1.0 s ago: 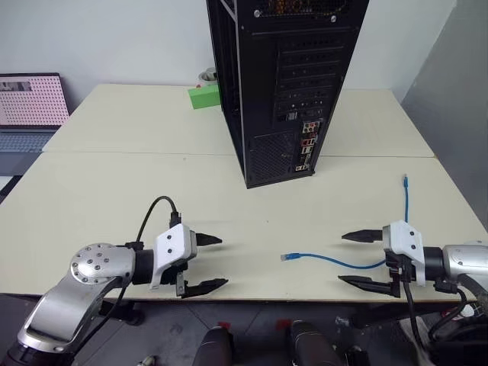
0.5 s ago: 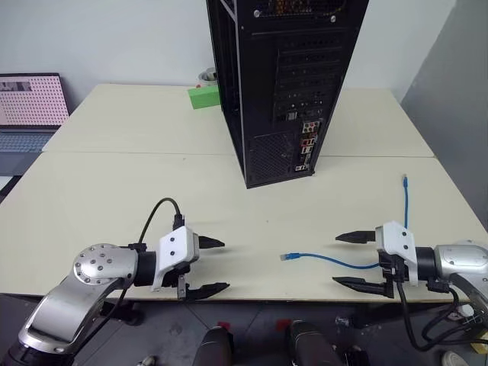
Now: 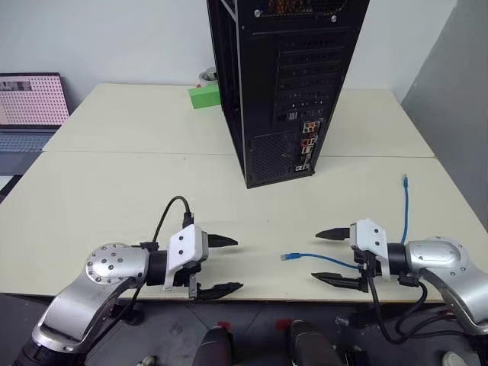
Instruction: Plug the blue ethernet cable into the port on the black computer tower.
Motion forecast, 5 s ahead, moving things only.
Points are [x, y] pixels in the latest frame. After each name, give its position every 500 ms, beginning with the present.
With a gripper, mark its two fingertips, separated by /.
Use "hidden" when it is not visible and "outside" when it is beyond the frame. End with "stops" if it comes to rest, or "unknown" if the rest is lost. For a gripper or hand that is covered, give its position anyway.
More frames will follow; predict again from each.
blue ethernet cable: [364, 242] [364, 242] [361, 241] [353, 238] [350, 240] [349, 240] [349, 239] [352, 236] [350, 235] [348, 235] [349, 228]
left gripper: [238, 243]/[243, 284] [247, 252]/[250, 296] [250, 241]/[254, 281] [258, 232]/[263, 268] [265, 237]/[266, 262] [268, 246]/[268, 252] [267, 241]/[266, 248] [277, 228]/[274, 237] [276, 226]/[273, 235] [276, 224]/[273, 234] [272, 212]/[276, 223]
right gripper: [315, 236]/[311, 274] [307, 241]/[303, 275] [300, 245]/[298, 263] [287, 245]/[287, 249] [284, 247]/[284, 252] [284, 248]/[284, 252] [298, 242]/[297, 266] [289, 228]/[284, 254] [280, 226]/[275, 244] [278, 228]/[274, 235] [286, 209]/[284, 215]

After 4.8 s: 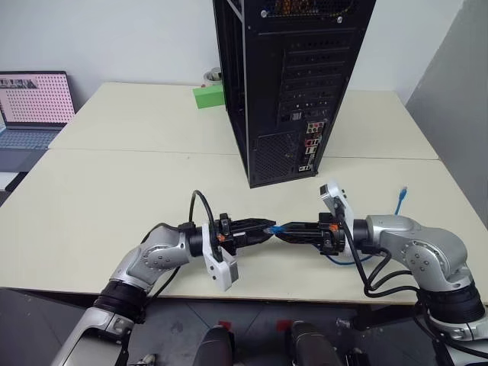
blue ethernet cable: [347, 235] [352, 218] [358, 207] [361, 204] [360, 203] [360, 203] [362, 203] [362, 203] [361, 202] stops
left gripper: [276, 223]/[273, 233] [266, 197]/[281, 209] [260, 174]/[284, 188] [261, 165]/[286, 182] stops
right gripper: [278, 227]/[274, 234] [300, 181]/[297, 187] [313, 151]/[311, 156] [312, 145]/[310, 150] [310, 144]/[308, 148] [311, 144]/[309, 149] [312, 145]/[309, 149] [313, 143]/[310, 148] [313, 143]/[310, 148] [311, 143]/[308, 147] [308, 142]/[306, 147]

